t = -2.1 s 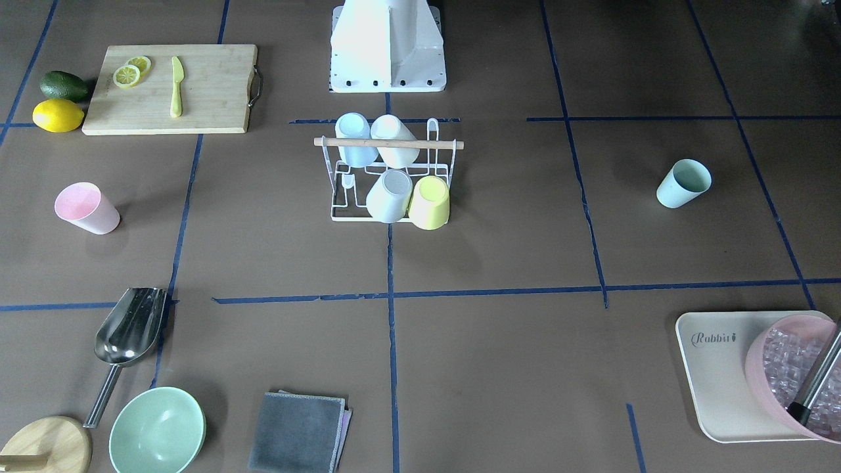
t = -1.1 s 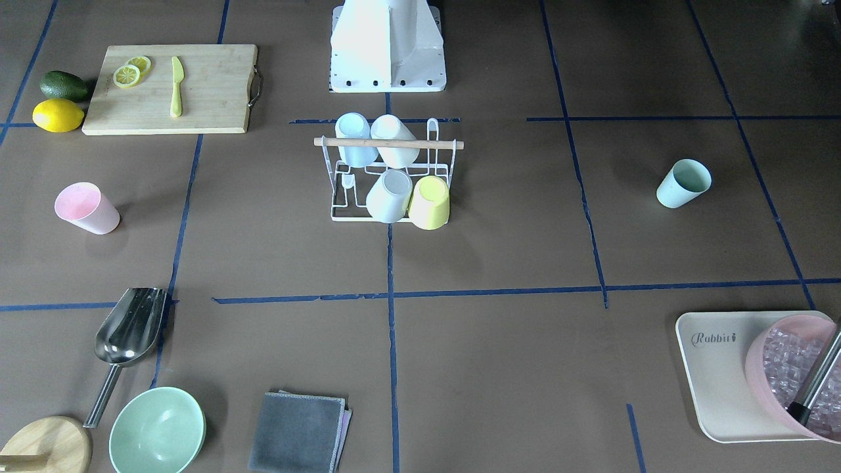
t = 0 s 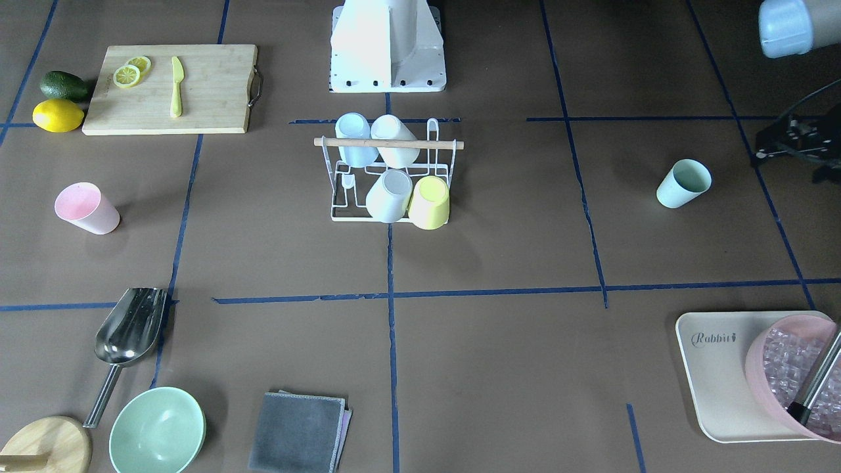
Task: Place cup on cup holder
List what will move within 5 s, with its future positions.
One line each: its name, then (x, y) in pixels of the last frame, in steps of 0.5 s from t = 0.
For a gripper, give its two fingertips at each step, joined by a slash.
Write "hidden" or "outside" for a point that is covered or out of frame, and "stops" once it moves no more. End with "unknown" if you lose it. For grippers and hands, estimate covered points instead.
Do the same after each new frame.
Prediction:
robot's left gripper: (811, 178)/(754, 164) (725, 192)/(675, 178) (696, 190)/(648, 178) (691, 205)/(643, 193) (711, 221)/(664, 204) (719, 224)/(674, 209) (716, 221)/(672, 208) (711, 212)/(667, 202) (709, 203)/(664, 197) (707, 202)/(663, 197) (709, 193)/(665, 190)
robot's right gripper: outside outside outside (6, 256)/outside (56, 248)/(4, 251) (83, 242)/(33, 245) (93, 232)/(46, 234) (100, 226)/(53, 228) (104, 224)/(57, 226) (115, 221)/(69, 223) (117, 216)/(71, 218)

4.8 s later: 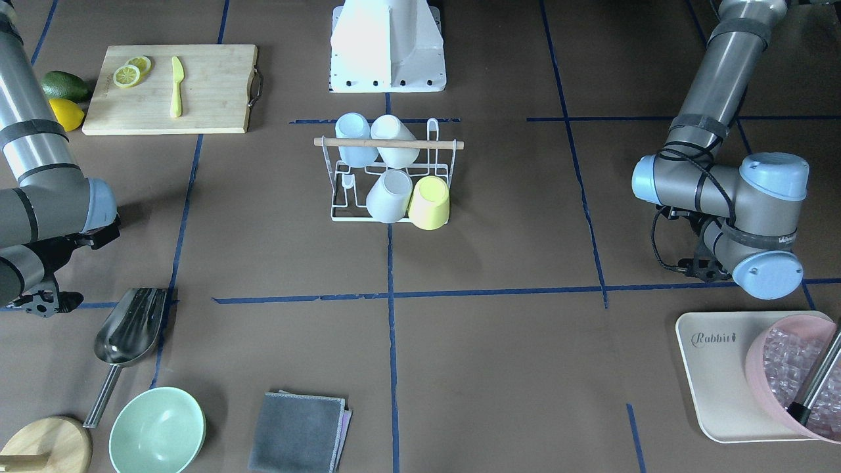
pink cup: hidden hidden hidden hidden hidden hidden (38, 245) (58, 248) (72, 254) (83, 261) (92, 258)
mint green cup: hidden hidden hidden hidden hidden hidden (656, 197) (610, 218) (557, 197) (500, 151) (477, 111)
robot's left gripper: (708, 197)/(664, 194) (708, 186)/(664, 185) (706, 184)/(662, 182) (697, 182)/(656, 181) (679, 177)/(648, 177) (678, 179)/(645, 176) (670, 208)/(636, 197) (620, 239)/(588, 217) (564, 237)/(537, 205) (503, 181)/(481, 145) (443, 102)/(427, 66)
robot's right gripper: (116, 218)/(71, 220) (119, 214)/(73, 215) (118, 209)/(85, 210) (108, 210)/(73, 212) (89, 216)/(51, 223) (80, 233)/(41, 246) (75, 244)/(37, 266) (95, 231)/(65, 263) (106, 244)/(82, 283) (118, 245)/(96, 289) (128, 252)/(100, 297)

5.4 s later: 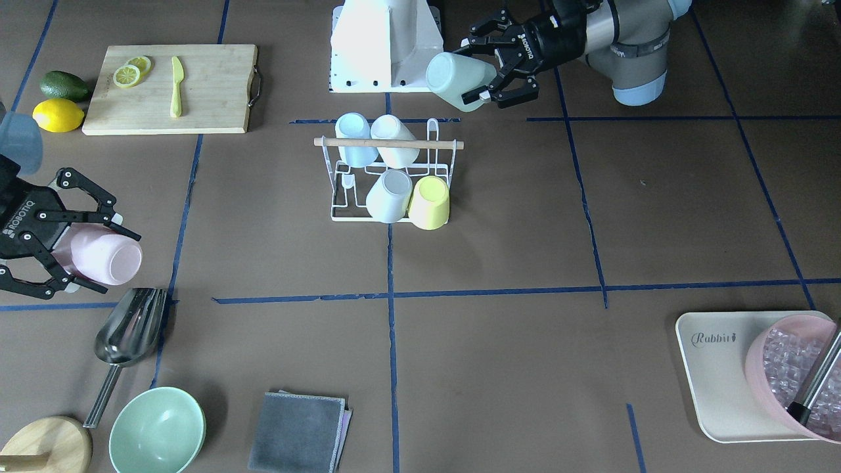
pink cup: (99, 255) (170, 226) (220, 208) (266, 192) (313, 176) (342, 172) (365, 172) (360, 174) (355, 176) stops
mint green cup: (461, 80) (457, 95) (451, 99) (444, 100) (438, 102) (436, 105) (435, 110) (436, 122) (437, 134) stops
robot's left gripper: (458, 101)/(444, 65) (453, 115)/(443, 79) (450, 112)/(440, 77) (439, 112)/(431, 77) (431, 118)/(422, 83) (430, 128)/(421, 93) (431, 128)/(422, 94) (437, 130)/(427, 94) (444, 135)/(431, 88) (456, 127)/(439, 78) (504, 140)/(473, 89)
robot's right gripper: (142, 241)/(112, 288) (207, 214)/(182, 259) (300, 184)/(279, 226) (326, 158)/(308, 199) (347, 151)/(330, 186) (379, 163)/(366, 196) (389, 155)/(379, 187) (383, 149)/(375, 179) (377, 145)/(368, 176) (371, 138)/(360, 179) (363, 149)/(351, 193)

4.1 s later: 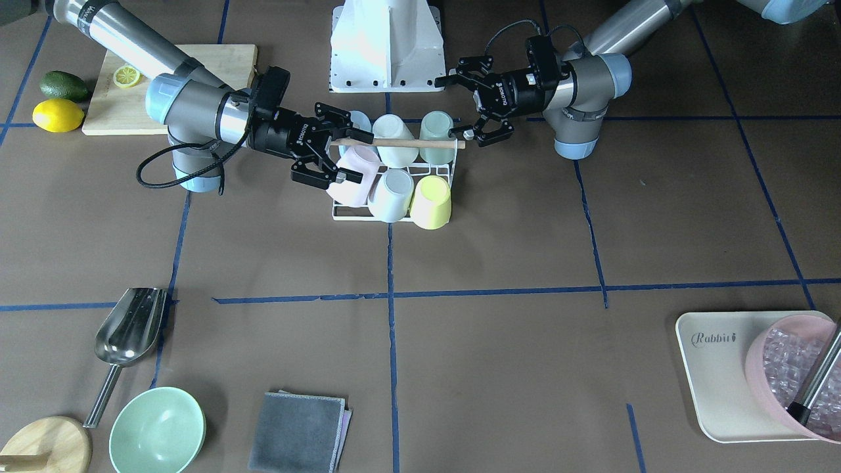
robot's left gripper: (444, 133)/(431, 86) (464, 129)/(445, 79) (518, 150)/(483, 98) (588, 189)/(538, 150) (635, 218)/(582, 191) (684, 207)/(636, 182) (805, 191)/(749, 174) outside/(829, 146) outside outside outside
robot's right gripper: (375, 143)/(366, 176) (370, 139)/(359, 180) (360, 154)/(347, 199) (349, 182)/(327, 231) (327, 217)/(296, 264) (276, 249)/(233, 290) (228, 260)/(176, 293) (178, 253)/(125, 284) (89, 247)/(30, 273) outside outside

